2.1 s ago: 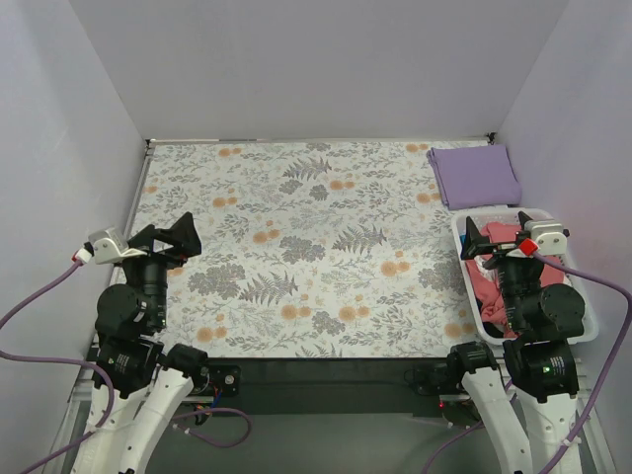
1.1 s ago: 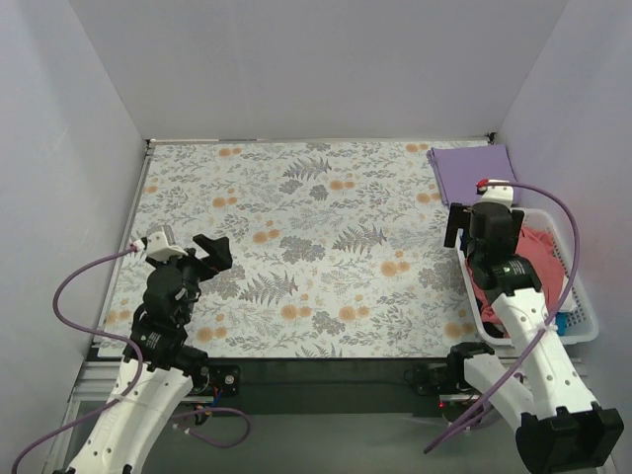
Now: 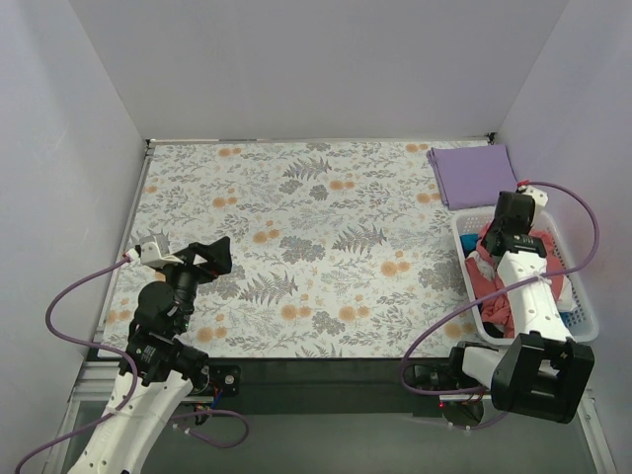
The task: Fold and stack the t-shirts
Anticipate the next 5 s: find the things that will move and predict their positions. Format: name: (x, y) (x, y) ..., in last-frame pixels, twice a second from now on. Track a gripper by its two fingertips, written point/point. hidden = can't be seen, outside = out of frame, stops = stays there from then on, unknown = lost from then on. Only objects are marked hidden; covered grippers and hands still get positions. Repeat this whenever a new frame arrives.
red t-shirt: (513, 276) (409, 228) (275, 214) (274, 213) (274, 213) (273, 215) (265, 222) (255, 220) (253, 221) (258, 222) (292, 199)
robot's left gripper: (196, 244)/(228, 236) (198, 245)/(230, 236) (201, 247)/(234, 237) (226, 245)/(258, 239) (295, 239)/(327, 239) (304, 242)/(322, 245) (254, 254)/(257, 254) (206, 244)/(209, 243) (202, 250)/(205, 249) (204, 244)/(206, 243) (183, 180)/(186, 179)
robot's right gripper: (500, 244)/(500, 244) (418, 159)/(418, 159) (277, 226)/(298, 213) (336, 226)/(356, 222) (373, 232)/(398, 229) (385, 241)/(411, 238) (372, 246)/(395, 243) (322, 223)/(339, 219) (290, 208)/(305, 206) (305, 205)/(305, 205) (399, 177)/(399, 177)

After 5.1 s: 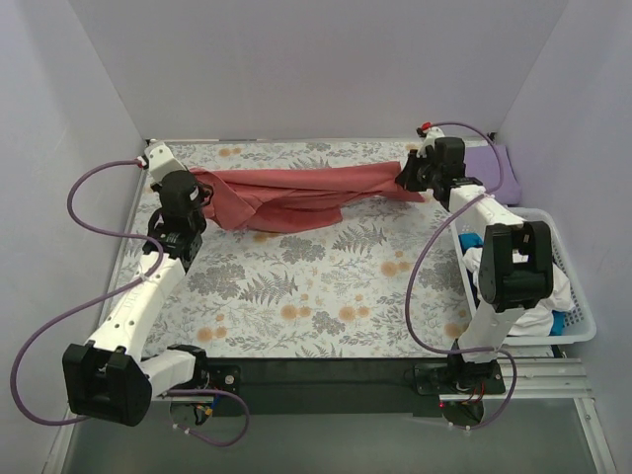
red t-shirt: (296, 196) (297, 229) (299, 229) (299, 229) (298, 229) (297, 230) (298, 234) (290, 233) stops
robot's left gripper: (183, 178)/(186, 177) (196, 225)/(199, 224) (203, 230)/(206, 229) (205, 229)/(207, 228) (199, 231)/(201, 230) (177, 220)/(180, 218) (206, 191)/(211, 189) (202, 202)/(225, 187) (236, 241)/(252, 235) (239, 247)/(254, 243) (240, 250)/(253, 248)
robot's right gripper: (399, 179)/(399, 179) (395, 217)/(409, 217) (372, 239)/(385, 239) (371, 241)/(377, 241) (380, 212)/(380, 212) (405, 211)/(405, 211) (394, 200)/(394, 200) (391, 206)/(405, 208) (389, 240)/(403, 242) (388, 246)/(402, 247) (388, 247)/(401, 248)

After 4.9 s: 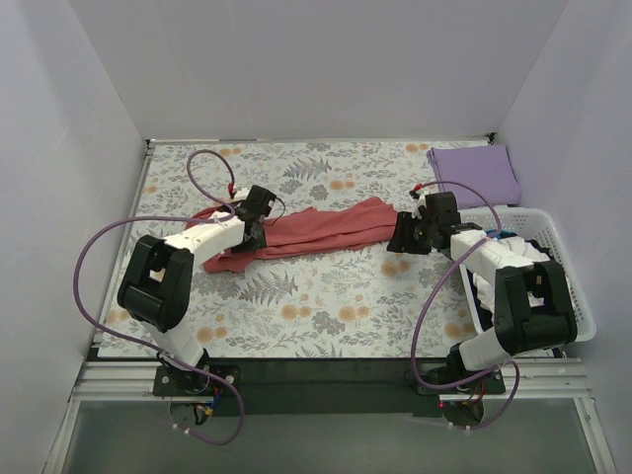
red t-shirt: (290, 233) (291, 233) (293, 233) (295, 233) (295, 233) (295, 233) (295, 233) (295, 233) (294, 232) (289, 180) (291, 145)
robot's left gripper: (240, 249)/(253, 247) (241, 247)/(244, 247) (227, 224)/(230, 224) (215, 216)/(217, 215) (216, 215)/(219, 214) (217, 215)/(219, 215) (218, 217)/(220, 216) (218, 218)/(220, 217) (217, 214)/(220, 213) (166, 115)/(168, 113) (59, 50)/(61, 47)
robot's right gripper: (388, 247)/(401, 248) (388, 248)/(402, 249) (396, 234)/(409, 236) (387, 215)/(397, 220) (388, 215)/(397, 220) (389, 219)/(394, 221) (387, 211)/(390, 212) (382, 217)/(389, 220) (386, 214)/(386, 214) (405, 126)/(405, 126) (467, 94)/(467, 94)

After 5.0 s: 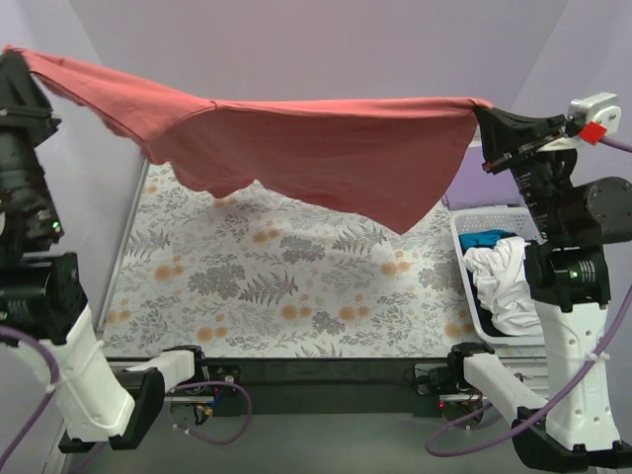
red t-shirt: (291, 143) (273, 213) (312, 240) (316, 216) (317, 215) (316, 216) (317, 220) (317, 221) (317, 222) (319, 233) (325, 257)
robot's left gripper: (9, 49)/(12, 46) (84, 52)/(87, 50) (212, 135)/(214, 134) (223, 132)/(224, 131) (226, 152)/(228, 150) (214, 158)/(215, 157) (220, 199)/(221, 198) (209, 204)/(223, 187) (246, 252)/(258, 244) (236, 303)/(245, 295) (224, 277)/(244, 261)
robot's right gripper: (479, 102)/(479, 102) (462, 112)/(462, 112) (415, 163)/(415, 163) (412, 159)/(412, 159) (413, 158)/(413, 158) (419, 163)/(419, 163) (419, 178)/(420, 178) (413, 175)/(425, 177) (344, 238)/(354, 236) (343, 290)/(353, 286) (359, 289)/(372, 283)

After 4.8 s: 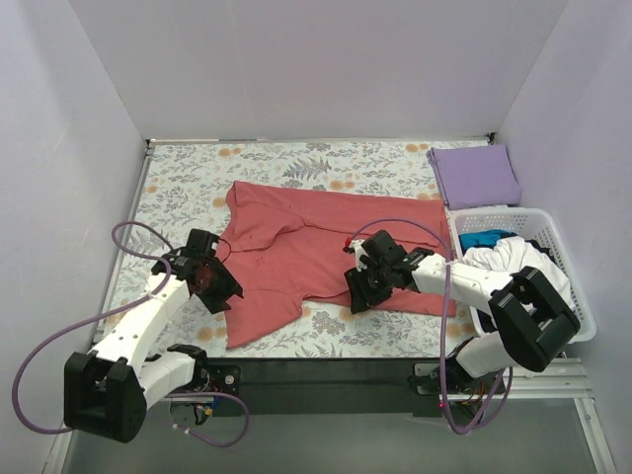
red t-shirt: (325, 257) (325, 257) (325, 259) (316, 268) stops
robot's left gripper: (230, 307)/(241, 296) (230, 251)/(247, 240) (226, 268)/(238, 259) (198, 296)/(211, 279) (207, 260)/(222, 245) (207, 267)/(223, 252) (207, 267)/(223, 253) (207, 272)/(224, 258) (208, 276)/(225, 262) (206, 275)/(225, 261) (212, 264)/(219, 259)
robot's right gripper: (352, 310)/(363, 304) (361, 276)/(374, 271) (372, 275)/(384, 272) (378, 266)/(391, 264) (402, 242)/(412, 244) (411, 241)/(421, 244) (409, 235)/(416, 237) stops

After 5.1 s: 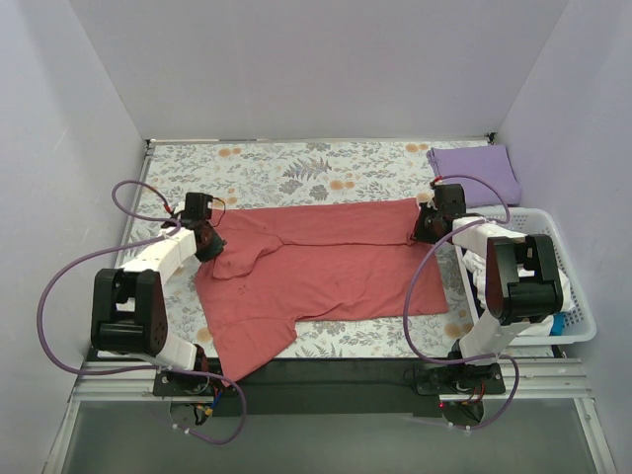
red t-shirt: (312, 271) (311, 267) (311, 254) (312, 258) (312, 262) (313, 266) stops
robot's left gripper: (215, 255)/(217, 253) (212, 190)/(214, 189) (213, 167)/(214, 166) (214, 172)/(216, 171) (213, 188)/(215, 186) (211, 201)/(212, 199) (214, 226)/(215, 224) (215, 230)/(216, 228) (217, 235)/(219, 233) (221, 254)/(222, 251) (221, 248)/(222, 246)
robot's right gripper: (412, 236)/(412, 236) (411, 189)/(411, 189) (411, 162)/(411, 162) (410, 173)/(410, 173) (419, 179)/(419, 179) (421, 196)/(421, 196) (421, 205)/(421, 205) (421, 209)/(421, 209) (421, 213)/(421, 213) (424, 224)/(424, 224) (425, 220)/(425, 220)

